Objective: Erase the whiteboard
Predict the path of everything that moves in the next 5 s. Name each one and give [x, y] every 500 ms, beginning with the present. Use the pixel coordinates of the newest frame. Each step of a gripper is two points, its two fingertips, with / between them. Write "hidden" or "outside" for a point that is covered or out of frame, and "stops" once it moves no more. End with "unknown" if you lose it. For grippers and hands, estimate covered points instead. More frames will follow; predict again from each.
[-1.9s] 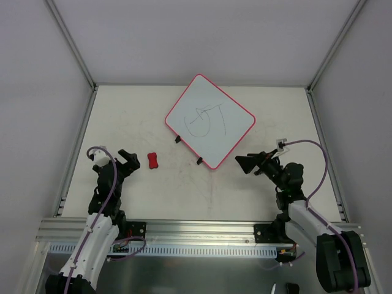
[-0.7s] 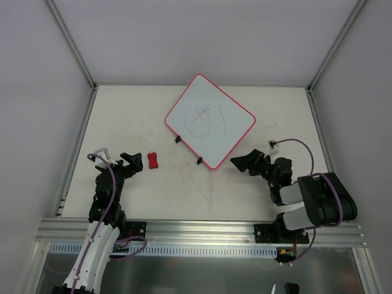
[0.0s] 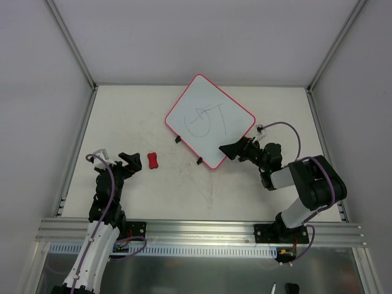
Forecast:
left gripper: [120, 154]/[138, 154] [120, 154]/[138, 154] [121, 154]/[138, 155] [121, 154]/[138, 155] [121, 154]/[138, 155] [123, 152]/[139, 157] [122, 136]/[138, 146] [133, 133]/[129, 140] [137, 133]/[126, 142] [137, 133]/[126, 142] [141, 135]/[127, 147]
right gripper: [219, 148]/[230, 155] [219, 148]/[229, 154] [220, 149]/[229, 155] [224, 146]/[230, 151] [225, 145]/[229, 149] stops

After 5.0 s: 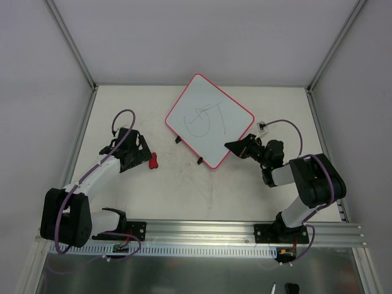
red eraser: [153, 160] [153, 160] [153, 160] [153, 160] [153, 160] [153, 160] [152, 160] [157, 146] [168, 129] [176, 122] [180, 118]
left gripper: [141, 135]/[127, 147] [152, 152]/[127, 163] [161, 156]/[135, 163] [161, 157]/[138, 162] [159, 157]/[142, 161] [158, 158]/[144, 161] [158, 158]/[145, 160] [161, 144]/[150, 146] [170, 125]/[163, 129] [178, 119]/[171, 123] [182, 115]/[176, 120]

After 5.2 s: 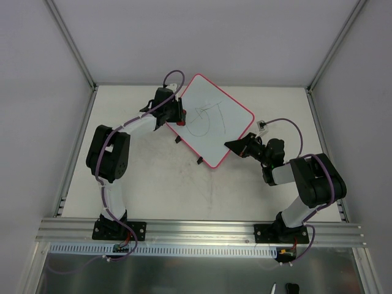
red eraser: [181, 118] [187, 122] [195, 130] [202, 135] [191, 129] [185, 126] [195, 132] [205, 135] [209, 132] [200, 122] [182, 114]
left gripper: [183, 115]/[176, 119] [188, 119]/[182, 124] [197, 127]/[191, 132] [202, 133]/[197, 138] [192, 126]/[187, 132] [185, 123]/[180, 129] [196, 129]/[190, 134] [206, 132]/[200, 137] [211, 129]/[204, 134] [201, 119]/[195, 124] [183, 111]/[178, 116]

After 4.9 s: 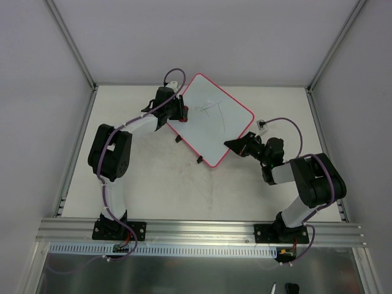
red eraser: [183, 114] [178, 116] [191, 121] [195, 116] [193, 111] [195, 109] [201, 109] [200, 106] [198, 102] [208, 104] [216, 108]
left gripper: [184, 111]/[179, 116] [178, 113]/[173, 118] [193, 118]/[187, 123] [196, 113]/[190, 118] [194, 107]/[188, 112] [196, 106]/[190, 110] [202, 106]/[196, 110] [201, 104]/[195, 108] [199, 99]/[193, 103] [210, 102]/[203, 106] [218, 106]/[211, 109]

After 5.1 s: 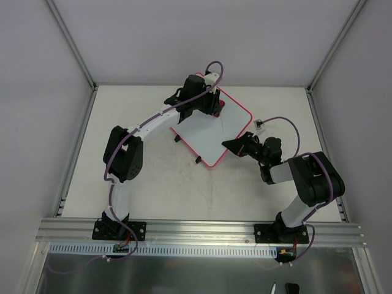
red eraser: [218, 108] [212, 101] [211, 106] [218, 123] [217, 134] [216, 134] [211, 121] [195, 106] [177, 106] [162, 125] [153, 145]
left gripper: [220, 107]/[213, 110] [214, 99]/[207, 103] [213, 104]/[206, 108] [220, 122]/[213, 125] [220, 132]/[212, 137] [219, 132]/[211, 137] [214, 119]/[206, 123] [199, 105]/[191, 108] [180, 104]/[173, 108] [166, 123]/[157, 127] [158, 143]/[147, 146]

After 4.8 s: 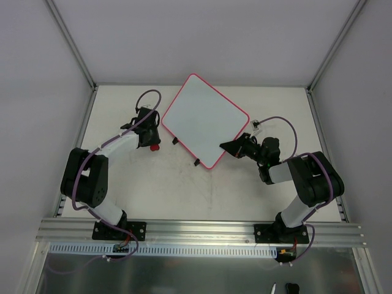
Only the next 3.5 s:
red eraser: [154, 143] [153, 148] stops
left gripper: [158, 141]/[148, 144] [158, 146]/[146, 149] [161, 148]/[144, 152] [163, 148]/[141, 153] [159, 133]/[142, 140] [154, 125]/[142, 130] [146, 137]/[137, 144] [138, 150]/[130, 157]
right gripper: [219, 145]/[222, 148] [219, 146]/[222, 148] [219, 146]/[224, 150] [220, 147]/[228, 153] [227, 147]/[237, 153] [237, 143]/[247, 140] [248, 155]/[262, 153] [250, 168]/[265, 166]

